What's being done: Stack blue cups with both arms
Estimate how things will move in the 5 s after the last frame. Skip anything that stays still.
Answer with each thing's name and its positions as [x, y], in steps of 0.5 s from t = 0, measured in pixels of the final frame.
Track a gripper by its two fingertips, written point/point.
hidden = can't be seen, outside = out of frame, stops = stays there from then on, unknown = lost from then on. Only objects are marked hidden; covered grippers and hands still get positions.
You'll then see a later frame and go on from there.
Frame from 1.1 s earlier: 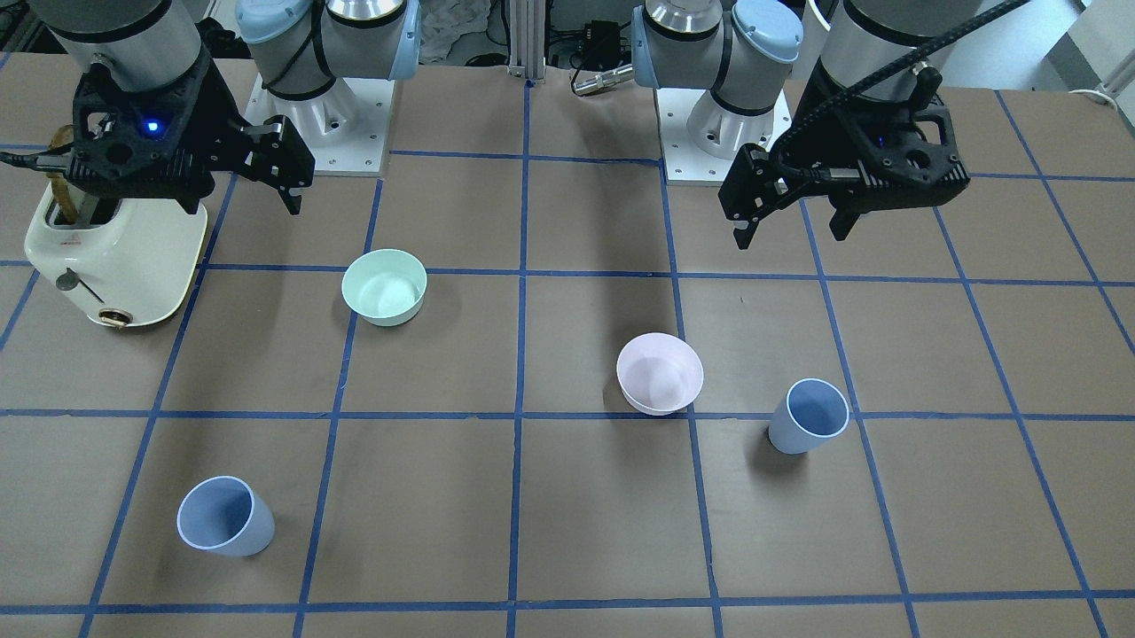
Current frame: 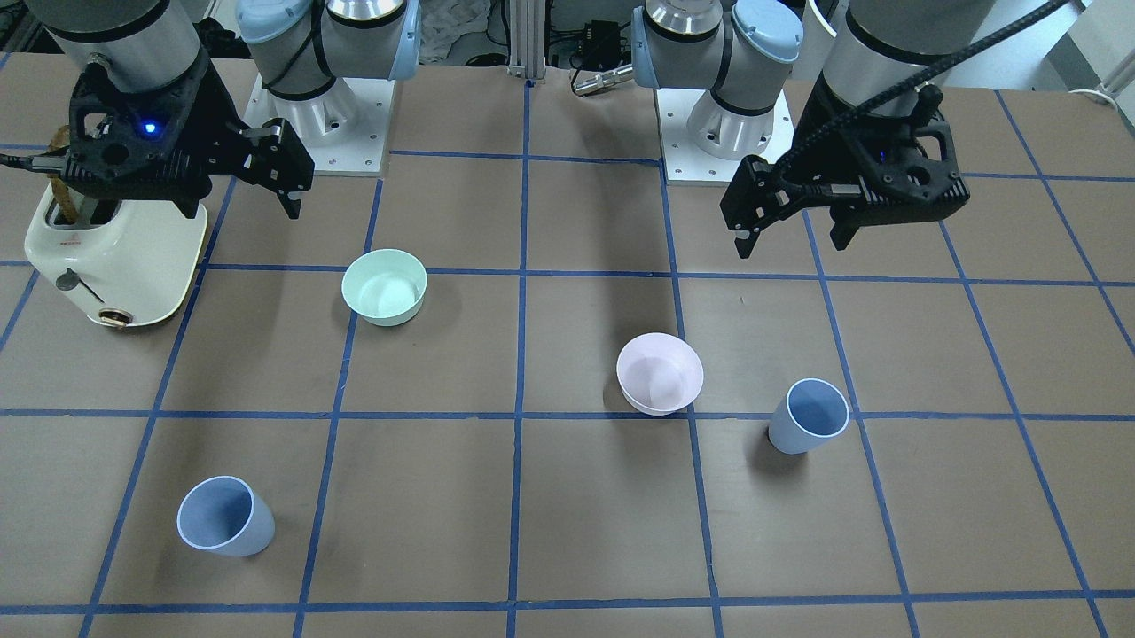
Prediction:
blue cup: [809, 416] [809, 416] [809, 416] [805, 418] [787, 422] [748, 430] [716, 436] hidden hidden hidden hidden
robot's left gripper: [829, 245]/[742, 252] [806, 326]/[729, 331] [818, 394]/[747, 396] [801, 407]/[755, 408] [784, 413]/[779, 413] [786, 432]/[783, 432] [675, 427]/[673, 428] [590, 484]/[587, 485] [521, 538]/[518, 539] [501, 520]/[498, 521] [495, 516]/[490, 518]
robot's right gripper: [294, 215]/[200, 214] [295, 216]/[201, 215] [293, 223]/[199, 222] [293, 223]/[199, 222] [293, 245]/[201, 244] [275, 372]/[181, 373] [211, 467]/[117, 474] [207, 519]/[118, 527] [217, 523]/[135, 531] [209, 514]/[172, 517] [194, 507]/[190, 507]

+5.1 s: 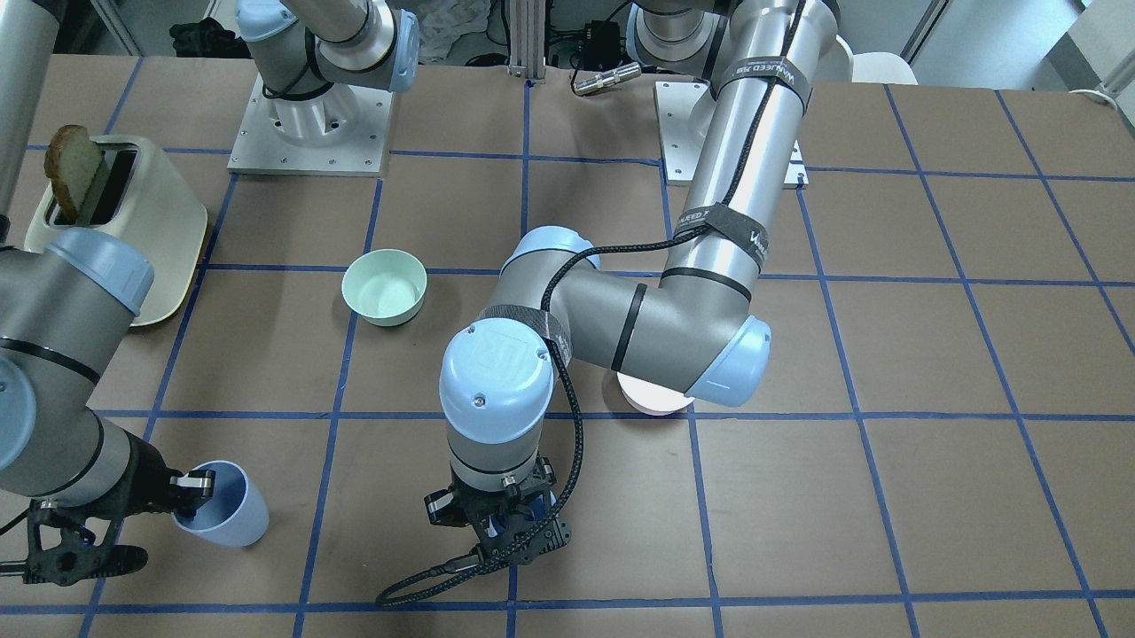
blue cup: [222, 503] [261, 499] [317, 491] [404, 474] [492, 458] [503, 471] [502, 488] [500, 497] [498, 502] stops
robot's left gripper: [496, 515]/[488, 518] [546, 481]/[484, 503] [707, 334]/[618, 344] [793, 216]/[703, 219] [793, 254]/[705, 258] [786, 258]/[701, 260] [788, 251]/[703, 253] stops
robot's right gripper: [192, 507]/[187, 507] [192, 508]/[187, 509] [303, 485]/[297, 485] [425, 452]/[420, 451] [471, 448]/[466, 447] [467, 466]/[462, 465] [468, 484]/[463, 482] [470, 488]/[463, 486] [498, 496]/[428, 477] [439, 472]/[349, 458] [338, 368]/[243, 364]

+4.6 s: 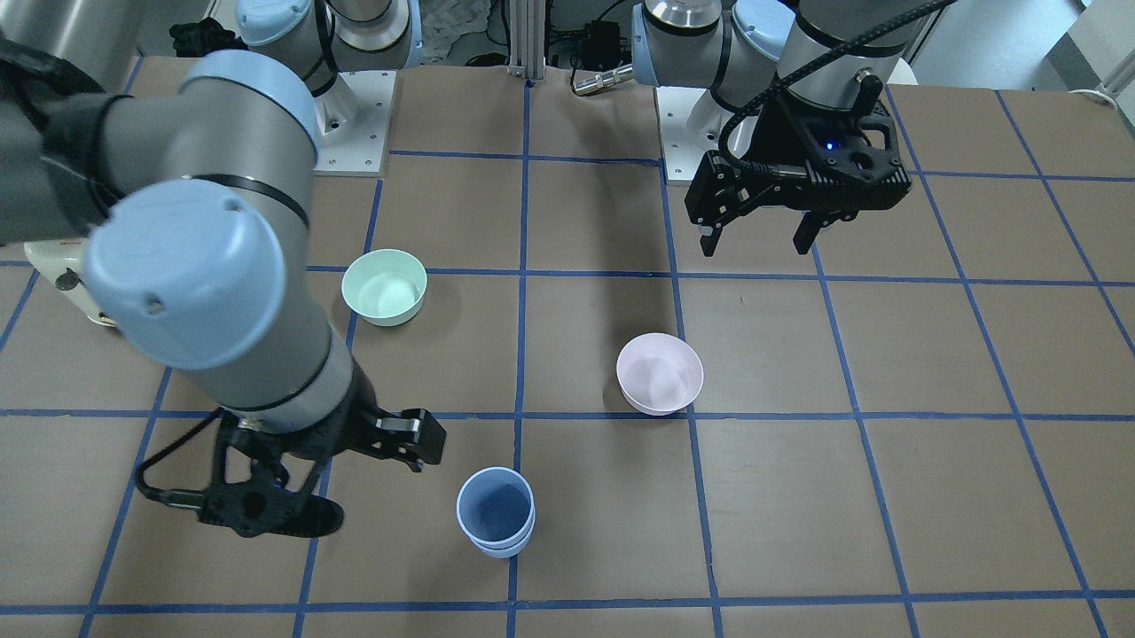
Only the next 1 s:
robot's right gripper: [424, 463]/[332, 451] [334, 356]/[239, 352] [324, 264]/[232, 258]

